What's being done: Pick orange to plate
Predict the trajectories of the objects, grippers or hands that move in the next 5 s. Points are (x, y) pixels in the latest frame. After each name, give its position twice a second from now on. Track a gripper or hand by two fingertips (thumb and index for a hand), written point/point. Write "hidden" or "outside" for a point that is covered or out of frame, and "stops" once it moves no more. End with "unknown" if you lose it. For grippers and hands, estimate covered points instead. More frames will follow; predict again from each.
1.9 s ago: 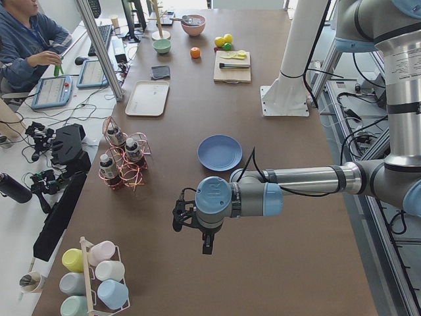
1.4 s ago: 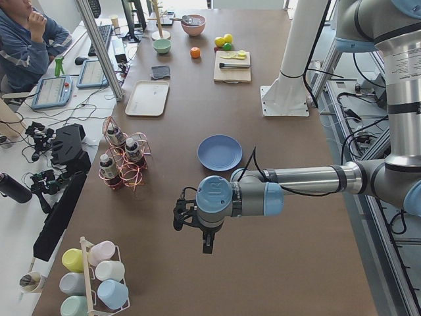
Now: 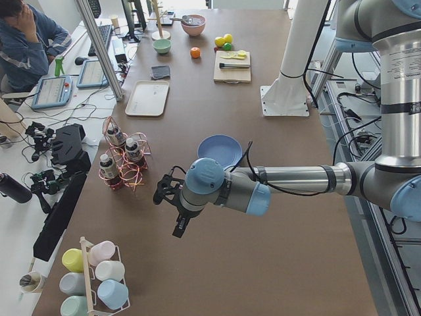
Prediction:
blue plate: (220, 153) (220, 153) (220, 153) (220, 153) (220, 153) (220, 152) (218, 149) (212, 134) (202, 101) (199, 94) (198, 95)
human hand on the left: (22, 11)/(25, 5) (21, 12)/(24, 7) (20, 13)/(23, 9) (19, 14)/(22, 9) (18, 14)/(21, 9) (18, 14)/(21, 9) (18, 15)/(21, 9) (18, 15)/(21, 9) (13, 18)/(19, 10) (17, 19)/(23, 12) (23, 18)/(29, 13)
robot's left gripper: (177, 230)/(188, 206) (179, 202)/(192, 183) (193, 183)/(199, 164) (205, 175)/(208, 158) (210, 175)/(213, 160) (211, 173)/(213, 166) (212, 169)/(212, 169) (206, 150)/(206, 150) (198, 114)/(198, 114) (197, 109)/(197, 109) (195, 112)/(196, 103)
robot's right gripper: (208, 7)/(207, 1) (205, 7)/(203, 2) (202, 15)/(201, 10) (202, 20)/(201, 15) stops

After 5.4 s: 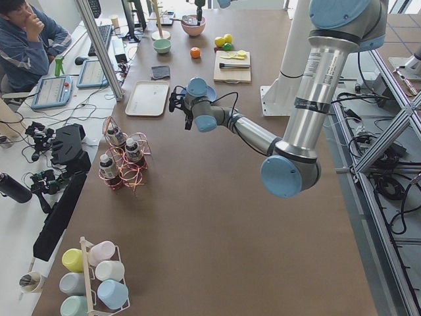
orange: (195, 53) (195, 53) (195, 53) (195, 53) (195, 53) (195, 52) (194, 56) (195, 74) (197, 87) (199, 92) (201, 95)
human hand on the left: (28, 18)/(33, 14) (27, 18)/(32, 15) (27, 19)/(33, 15) (31, 19)/(37, 16) (32, 19)/(38, 16) (31, 18)/(37, 15) (30, 17)/(35, 14) (31, 17)/(37, 14) (30, 17)/(36, 15) (24, 17)/(31, 15) (19, 17)/(27, 16)
robot's left gripper: (187, 128)/(189, 112) (169, 178)/(179, 160) (168, 211)/(181, 189) (174, 222)/(186, 199) (178, 225)/(189, 203) (180, 227)/(191, 205) (181, 228)/(192, 205) (183, 229)/(194, 206) (185, 231)/(196, 208) (188, 233)/(198, 210) (189, 233)/(199, 210)
robot's right gripper: (199, 26)/(198, 20) (197, 34)/(197, 28) (196, 40)/(196, 33) (194, 50)/(194, 43) (195, 56)/(194, 49) (195, 58)/(195, 52) (193, 57)/(193, 52) (192, 75)/(195, 70) (195, 95)/(199, 89) (198, 99)/(202, 92) (195, 97)/(199, 88)

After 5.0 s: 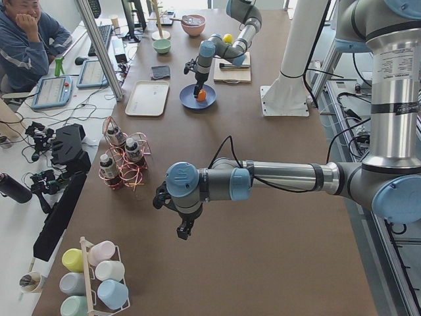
human hand on the left: (19, 17)/(27, 16) (19, 16)/(26, 15) (19, 15)/(25, 15) (17, 16)/(23, 16) (27, 15)/(34, 15) (29, 18)/(35, 17) (40, 44)/(45, 47) (43, 60)/(47, 65) (38, 69)/(43, 72) (34, 78)/(38, 80) (34, 75)/(38, 78)
robot's left gripper: (188, 233)/(199, 210) (191, 237)/(201, 213) (195, 241)/(203, 217) (193, 238)/(200, 214) stops
robot's right gripper: (195, 98)/(200, 89) (183, 76)/(187, 68) (184, 47)/(184, 39) (193, 23)/(192, 15) (208, 7)/(205, 0) (217, 2)/outside stops

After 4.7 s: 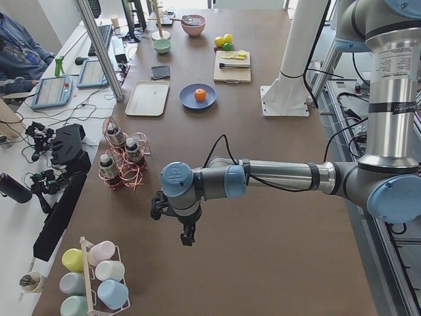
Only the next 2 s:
human hand on the left: (32, 81)/(37, 82) (34, 72)/(39, 75) (36, 63)/(41, 67) (39, 61)/(43, 66) (42, 65)/(45, 69)

